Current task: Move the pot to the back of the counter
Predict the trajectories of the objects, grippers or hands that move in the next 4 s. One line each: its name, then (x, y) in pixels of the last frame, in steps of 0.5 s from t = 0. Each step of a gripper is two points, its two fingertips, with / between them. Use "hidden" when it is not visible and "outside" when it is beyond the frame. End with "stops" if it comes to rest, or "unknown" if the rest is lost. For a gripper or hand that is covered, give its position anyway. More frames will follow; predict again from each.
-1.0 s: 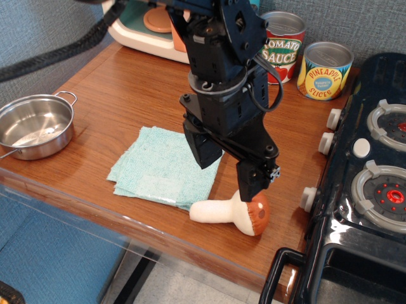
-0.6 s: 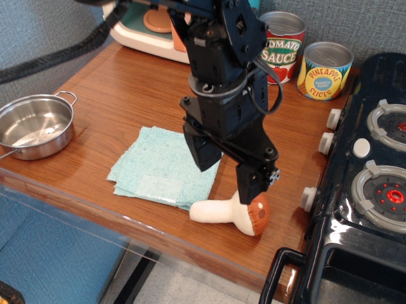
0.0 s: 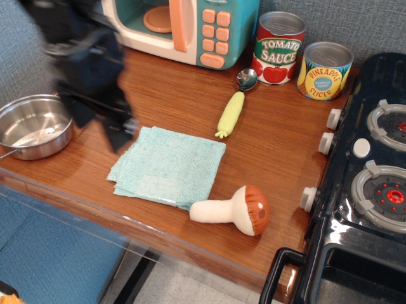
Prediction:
small steel pot: (34, 127) (34, 127) (34, 127) (33, 124) (37, 110) (108, 84) (140, 85) (145, 89) (146, 90)
black robot gripper: (82, 125)/(117, 149) (47, 124)/(82, 146) (41, 137)/(75, 157) (54, 135)/(75, 152) (63, 120)/(75, 129) (133, 98)/(141, 104) (162, 101)/(169, 106) (152, 84)/(177, 93) (143, 68)/(181, 82)

